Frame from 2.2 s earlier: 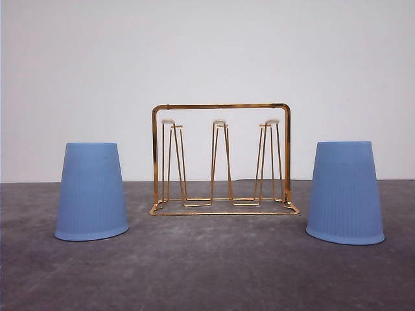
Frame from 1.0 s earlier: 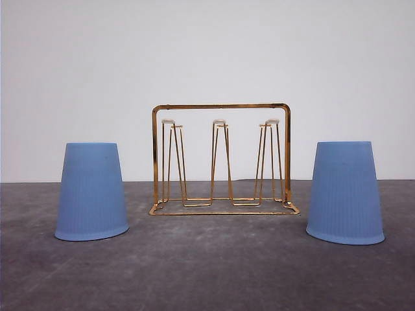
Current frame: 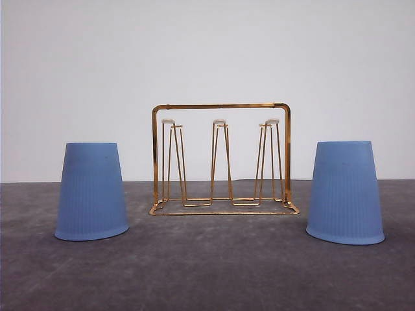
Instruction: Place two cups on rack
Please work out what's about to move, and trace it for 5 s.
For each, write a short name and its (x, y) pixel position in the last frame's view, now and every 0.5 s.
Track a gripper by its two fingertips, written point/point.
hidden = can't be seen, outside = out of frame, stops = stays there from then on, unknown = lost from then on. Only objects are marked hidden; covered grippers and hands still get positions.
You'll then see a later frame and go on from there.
blue ribbed cup: (91, 192) (91, 192) (91, 192) (91, 192) (115, 133) (146, 52) (164, 114) (167, 145) (166, 153) stops
blue ribbed cup: (345, 193) (345, 193) (345, 193) (345, 193) (345, 193) (345, 193) (345, 193) (345, 193) (345, 193) (345, 193) (331, 133)
robot's left gripper: outside (10, 99)/(12, 98) (14, 104)/(53, 85) (79, 154)/(116, 144) (94, 181)/(116, 177) (146, 39)/(165, 30) (163, 112)/(182, 107) (161, 151)/(191, 147) (140, 88)/(169, 80) (56, 82)/(88, 75) outside/(32, 111)
robot's right gripper: outside (394, 105)/(395, 105) (366, 95)/(414, 115) (362, 94)/(410, 115) (363, 95)/(411, 116) (364, 97)/(412, 118) (366, 100)/(414, 121) (368, 102)/(414, 123) (325, 116)/(368, 133) (314, 175)/(356, 185) (311, 157)/(335, 165)

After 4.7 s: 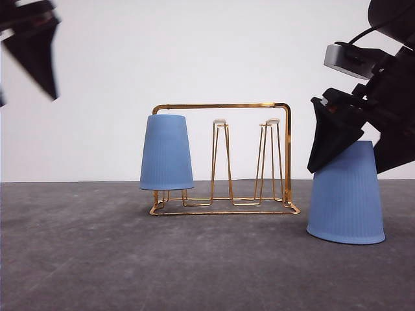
blue ribbed cup: (346, 193) (319, 80) (294, 79) (278, 137) (276, 152) stops
robot's left gripper: (11, 108)/(46, 102) outside/(33, 110) (2, 111)/(39, 105) (5, 111)/(42, 104) (5, 111)/(42, 104) outside/(23, 104) outside/(20, 104) outside outside outside outside
robot's right gripper: (316, 173)/(343, 180) (299, 76)/(321, 85) (269, 45)/(288, 54) (255, 128)/(274, 132) (249, 128)/(281, 136) (320, 62)/(356, 72) (397, 92)/outside outside outside stops

